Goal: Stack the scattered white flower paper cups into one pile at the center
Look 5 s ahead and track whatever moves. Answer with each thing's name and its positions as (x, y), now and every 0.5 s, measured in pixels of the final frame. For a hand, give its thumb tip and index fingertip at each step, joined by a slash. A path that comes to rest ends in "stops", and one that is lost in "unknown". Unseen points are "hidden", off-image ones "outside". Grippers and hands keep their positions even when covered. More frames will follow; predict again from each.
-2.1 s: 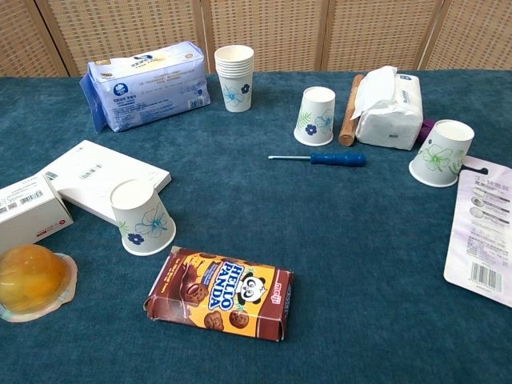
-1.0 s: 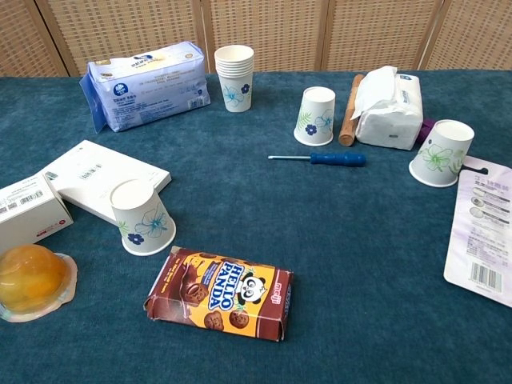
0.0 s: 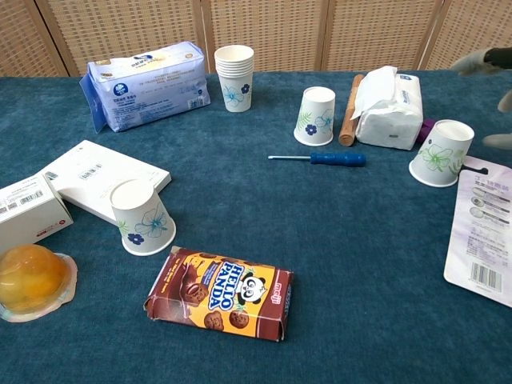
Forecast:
white paper cup with green flower: (441, 153) (441, 153) (441, 153) (441, 154) (441, 153) (442, 152) (441, 154) (441, 155) (442, 157) (433, 153) (396, 155)
right robot hand: (483, 141)/(450, 68) (451, 144)/(420, 82) (439, 150)/(409, 93) (438, 146)/(407, 90) (444, 144)/(411, 88) (443, 147)/(410, 93) (440, 151)/(411, 106) (440, 153)/(418, 122) (443, 153)/(428, 134) (437, 147)/(417, 128) (399, 150)/(375, 130)

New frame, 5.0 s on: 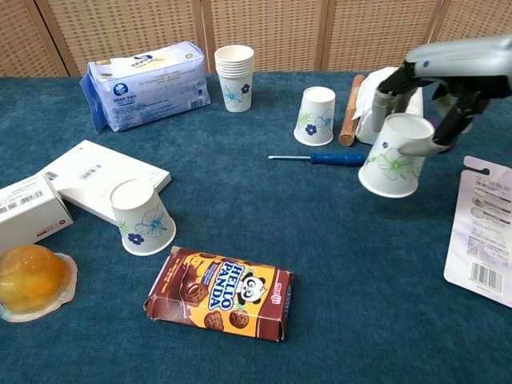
white paper cup with green flower: (396, 155) (353, 175) (332, 186) stops
white paper cup with blue flowers: (142, 217) (142, 217) (142, 217) (142, 217) (142, 217) (142, 217) (142, 217) (142, 217) (141, 211) (153, 166) (211, 117)
left robot hand: outside outside outside outside outside (16, 182)/(60, 106) (89, 213)/(138, 149) (125, 228)/(165, 173) (140, 223)/(166, 194) (153, 175)/(179, 148) (210, 123)/(238, 94)
right robot hand: (399, 150)/(375, 130) (354, 170)/(330, 148) (338, 178)/(308, 142) (370, 150)/(332, 91) (422, 114)/(385, 45) (495, 88)/(464, 6) outside outside outside outside outside

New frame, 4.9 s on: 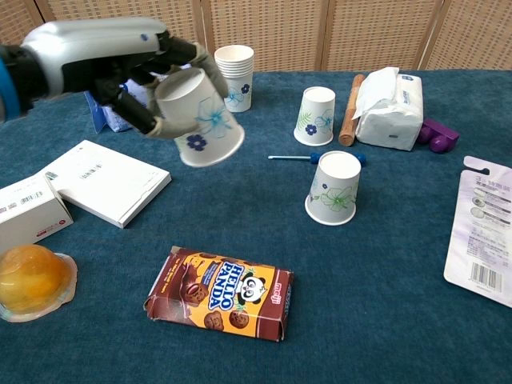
white paper cup with blue flowers: (199, 118) (259, 112) (308, 127) (326, 153) (330, 159) (330, 160) (331, 161) (333, 162) (336, 169) (334, 184) (334, 184)
left robot hand: (198, 125)/(226, 95) (261, 118)/(286, 91) (312, 133)/(334, 108) (336, 143)/(359, 114) (337, 125)/(360, 73) (347, 113)/(365, 52) (323, 103)/(345, 38) (334, 119)/(355, 58) (349, 120)/(367, 61) (327, 112)/(348, 50) (254, 97)/(278, 33)

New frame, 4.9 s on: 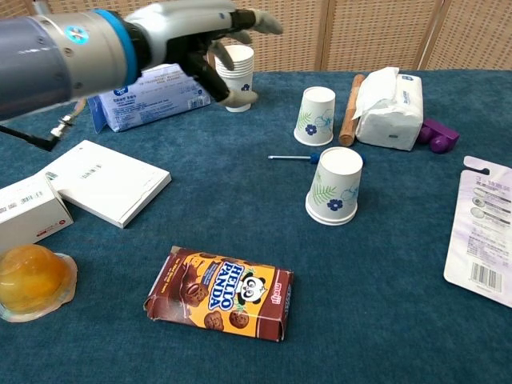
white paper cup with blue flowers: (315, 117) (315, 117) (315, 117) (315, 117) (315, 117) (312, 123) (316, 115) (327, 79) (333, 94) (336, 142) (336, 177)
left robot hand: (257, 97)/(282, 31) (242, 98)/(265, 42) (248, 104)/(269, 56) (281, 115)/(300, 71) (307, 123)/(323, 84) (322, 126)/(333, 103) (329, 112)/(339, 100) (337, 74)/(353, 59) (344, 90)/(364, 75) (350, 119)/(370, 104) (348, 139)/(380, 104)

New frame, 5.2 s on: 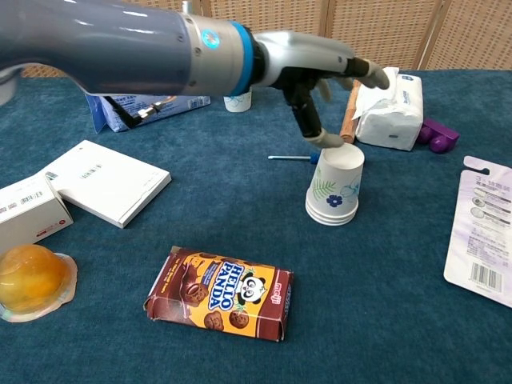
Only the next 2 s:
left robot hand: (343, 142)/(387, 87) (238, 102)/(281, 37) (41, 90)/(72, 2) outside outside

